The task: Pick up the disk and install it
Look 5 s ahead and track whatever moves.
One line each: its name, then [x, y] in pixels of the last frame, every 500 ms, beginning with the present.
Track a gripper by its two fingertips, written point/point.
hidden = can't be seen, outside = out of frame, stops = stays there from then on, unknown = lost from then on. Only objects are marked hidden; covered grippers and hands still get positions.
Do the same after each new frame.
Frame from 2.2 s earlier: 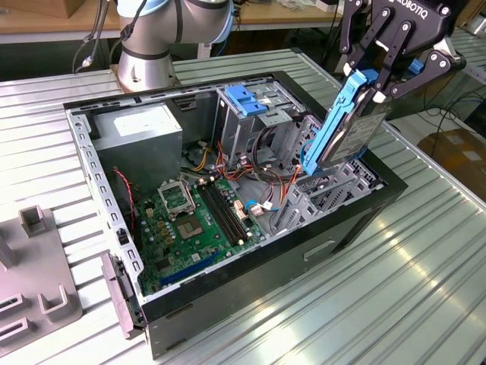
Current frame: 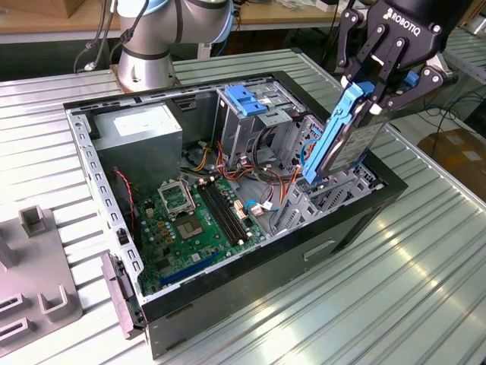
hard disk in blue caddy: [354, 131] [353, 132] [351, 136] [349, 139] stops
gripper: [346, 107]/[362, 122] [345, 110]/[359, 124] [343, 112]/[357, 127] [341, 117]/[355, 131] [340, 119]/[353, 133] stops

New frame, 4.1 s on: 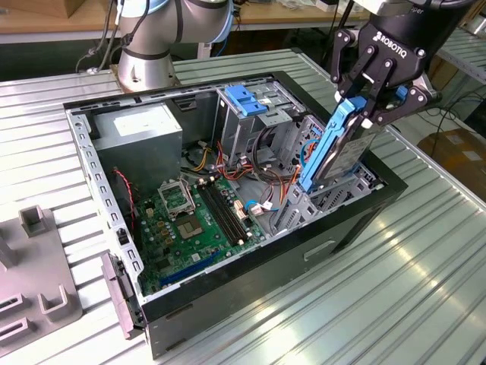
hard disk in blue caddy: [348, 141] [347, 141] [346, 141] [345, 143] [344, 146] [342, 150] [340, 152] [338, 156] [336, 159] [333, 163] [331, 167]
gripper: [340, 120]/[353, 134] [338, 120]/[352, 134] [337, 120]/[351, 134] [336, 123]/[349, 136] [334, 126]/[348, 139] [332, 129]/[346, 143] [331, 133]/[344, 146] [329, 135]/[342, 149] [327, 139]/[339, 153] [325, 143]/[337, 157] [323, 147]/[335, 160]

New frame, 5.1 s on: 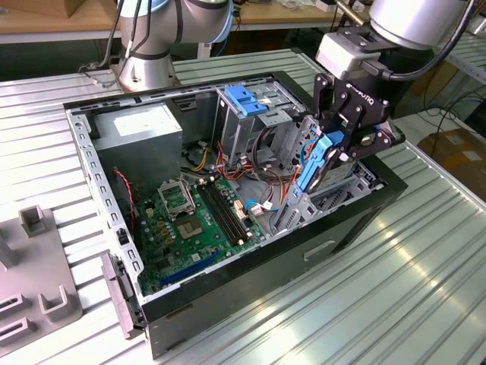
hard disk in blue caddy: [330, 167] [329, 170] [327, 172] [326, 174] [322, 180] [315, 192] [311, 198] stops
gripper: [323, 147]/[335, 161] [316, 159]/[327, 172] [316, 160]/[327, 173] [316, 160]/[327, 173] [315, 160]/[327, 173] [314, 158]/[329, 174] [318, 163]/[324, 170] [321, 166]/[321, 167] stops

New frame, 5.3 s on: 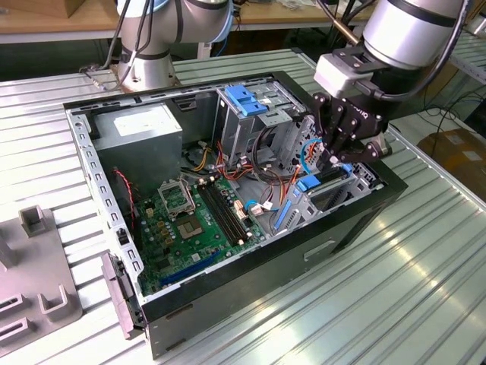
gripper: [324, 165]/[324, 166] [330, 163]/[331, 163] [336, 161]/[336, 161] [340, 159]/[340, 159] [344, 157]/[344, 158] [347, 154]/[347, 154] stops

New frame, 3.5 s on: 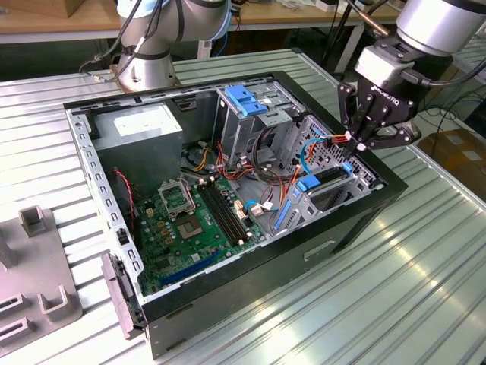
gripper: [349, 153]/[349, 153] [349, 153]/[349, 153] [349, 153]/[349, 153] [350, 153]/[350, 153] [352, 151]/[352, 151] [355, 149]/[355, 149] [356, 147]/[356, 147] [358, 145]/[358, 145] [359, 142]/[359, 143] [358, 139]/[362, 141] [354, 136]/[366, 142]

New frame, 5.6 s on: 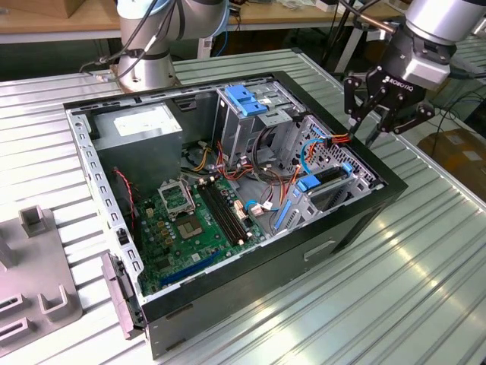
gripper: [351, 134]/[368, 141] [352, 136]/[368, 141] [350, 135]/[367, 140] [346, 131]/[362, 135] stops

